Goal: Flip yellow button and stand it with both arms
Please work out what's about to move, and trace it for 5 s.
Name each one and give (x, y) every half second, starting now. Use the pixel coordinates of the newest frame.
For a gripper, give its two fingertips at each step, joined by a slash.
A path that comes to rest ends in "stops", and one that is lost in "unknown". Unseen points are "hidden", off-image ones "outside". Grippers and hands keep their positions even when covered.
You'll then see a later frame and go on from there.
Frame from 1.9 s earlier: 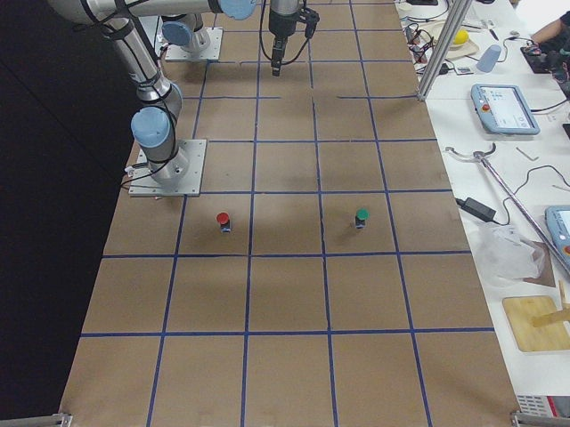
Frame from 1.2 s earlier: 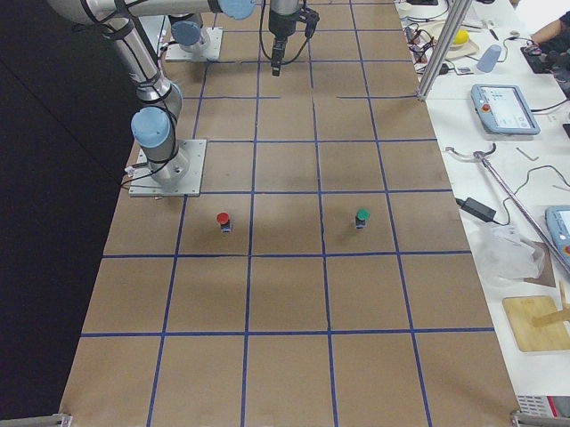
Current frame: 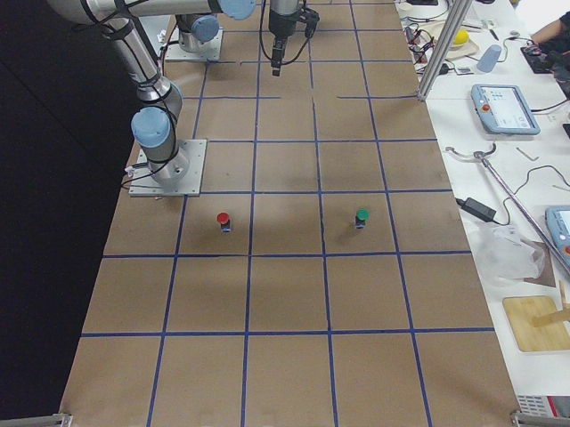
robot's left gripper: (289, 2)/(295, 10) (289, 7)/(294, 15) (288, 9)/(293, 16) (288, 7)/(293, 14) (287, 5)/(292, 13) (287, 8)/(291, 14) (289, 10)/(291, 13) (293, 22)/(296, 23) (299, 42)/(303, 39) (294, 44)/(300, 38) (290, 38)/(296, 32)

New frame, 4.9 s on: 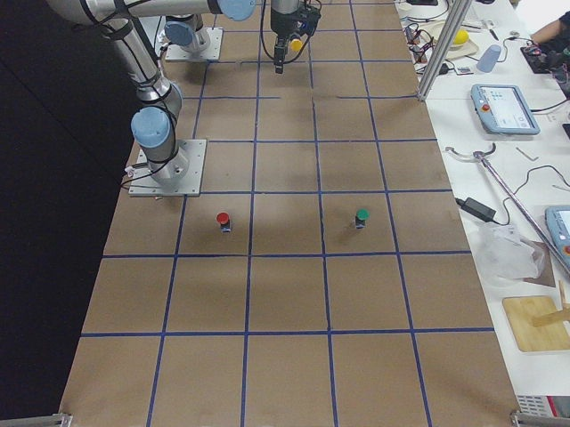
robot's left gripper: (291, 40)/(297, 34) (289, 38)/(296, 31) (289, 37)/(296, 31) (289, 37)/(295, 31) (289, 37)/(296, 31) (289, 36)/(296, 30) (289, 36)/(296, 29) (289, 35)/(295, 29) (289, 34)/(295, 28) (287, 31)/(305, 15) (292, 29)/(310, 15)
robot's right gripper: (283, 56)/(279, 73) (288, 48)/(281, 67) (301, 27)/(289, 50) (306, 29)/(287, 50) (303, 33)/(282, 50) (301, 36)/(280, 51) (297, 38)/(283, 48) (297, 37)/(287, 45) (297, 37)/(288, 44) (298, 37)/(288, 44) (301, 46)/(292, 53)

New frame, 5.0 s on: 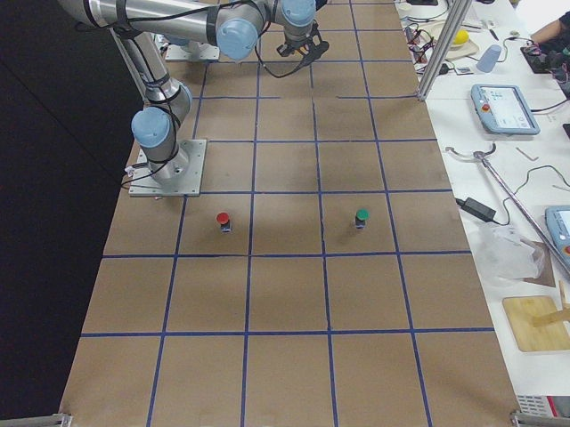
yellow push button: hidden hidden (291, 106) (293, 147) (291, 176) (286, 200) (287, 207) (288, 214) (292, 216) stops
robot's left gripper: (292, 29)/(310, 15) (299, 19)/(314, 14) outside outside outside stops
robot's right gripper: (301, 46)/(292, 53) (296, 67)/(291, 77) (297, 101)/(298, 111) (298, 140)/(304, 148) (290, 168)/(299, 174) (285, 190)/(295, 195) (286, 207)/(296, 211) (287, 209)/(297, 213) (289, 210)/(298, 215) (288, 209)/(301, 215) (284, 204)/(304, 216)

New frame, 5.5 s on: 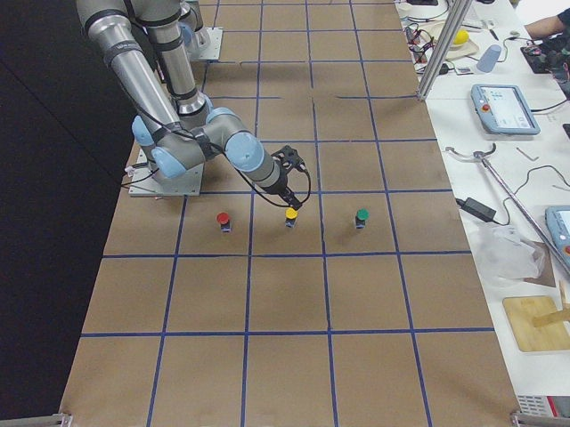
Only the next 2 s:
robot's right gripper: (281, 188)/(297, 206) (285, 149)/(293, 172) (293, 97)/(290, 120) (285, 64)/(277, 81) (282, 65)/(278, 81)

